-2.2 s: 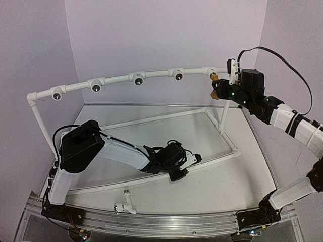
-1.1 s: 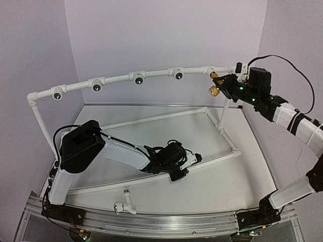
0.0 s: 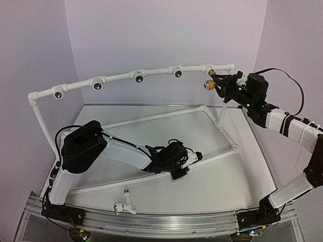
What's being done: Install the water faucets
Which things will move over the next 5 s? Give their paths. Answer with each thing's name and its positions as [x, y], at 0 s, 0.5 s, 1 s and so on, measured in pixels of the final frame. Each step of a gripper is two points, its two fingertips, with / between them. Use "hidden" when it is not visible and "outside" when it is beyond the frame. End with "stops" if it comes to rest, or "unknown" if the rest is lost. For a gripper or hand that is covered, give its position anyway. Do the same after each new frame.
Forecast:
orange faucet: [213, 81] [213, 80] [214, 80] [216, 81] [221, 83] [218, 84] [218, 87] hidden [229, 86] [230, 83] [230, 83]
right gripper: [211, 76]/[215, 82] [213, 74]/[213, 83] [215, 73]/[214, 84] [219, 73]/[216, 86] [226, 70]/[222, 92] [220, 73]/[221, 89] [217, 80]/[221, 85] [222, 82]/[221, 87] [224, 82]/[222, 87] [225, 78]/[223, 83] [225, 78]/[223, 83]

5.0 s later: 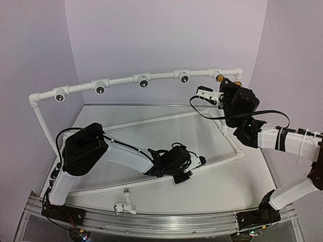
orange faucet: [230, 83] [228, 84] [227, 86] [229, 85] [229, 86] [229, 88] [229, 90] [230, 87] [229, 86] stops

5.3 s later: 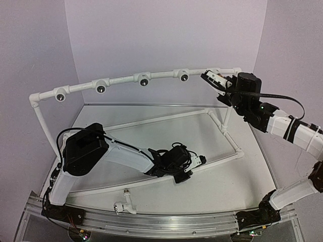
right gripper: [226, 78]/[222, 82] [225, 77]/[221, 81] [225, 77]/[220, 81] [223, 77]/[219, 80] [222, 73]/[217, 76] [222, 71]/[218, 73] [225, 75]/[227, 82] [227, 81]/[222, 92] [228, 81]/[217, 92] [226, 78]/[220, 85] [224, 78]/[218, 84]

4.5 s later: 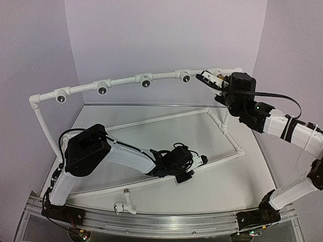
right gripper: [226, 78]/[220, 85] [224, 78]/[218, 84] [224, 77]/[219, 80] [227, 81]/[221, 85] [231, 84]/[224, 90] [230, 83]/[224, 90] [226, 79]/[224, 86] [221, 78]/[219, 83] stops

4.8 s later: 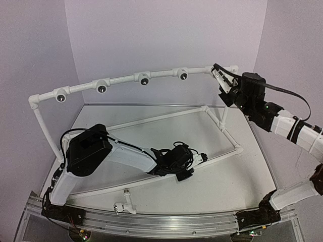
orange faucet: hidden [223, 83] [223, 83] [224, 82] [223, 83] [222, 83] [220, 83] [219, 84] [220, 82] [223, 79] [228, 89]
right gripper: [224, 79]/[220, 83] [223, 78]/[219, 83] [223, 78]/[219, 84] [224, 78]/[219, 83] [223, 79]/[218, 83] [223, 81]/[218, 84] [222, 81]/[217, 83] [222, 81]/[217, 83] [222, 79]/[218, 79] [224, 76]/[222, 73] [230, 84]/[227, 85]

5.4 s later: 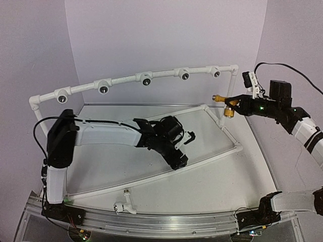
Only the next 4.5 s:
orange faucet: [228, 104] [222, 118] [211, 130] [203, 129] [198, 125] [197, 125] [202, 123] [215, 117] [231, 107] [244, 90]
left gripper: [184, 168]/[184, 162] [206, 111]/[204, 109] [201, 125]/[200, 123] [195, 124]/[194, 122] [191, 120]/[190, 118] [189, 120]/[188, 118] [191, 123]/[189, 120] [193, 130]/[192, 128] [200, 144]/[198, 142] [194, 178]/[193, 172]
right gripper: [227, 99]/[225, 101] [220, 112]/[218, 113] [209, 121]/[208, 124] [206, 116]/[204, 118] [201, 114]/[200, 116] [195, 118]/[193, 120] [198, 117]/[197, 119] [212, 112]/[209, 115] [228, 104]/[225, 107] [241, 87]/[237, 90]

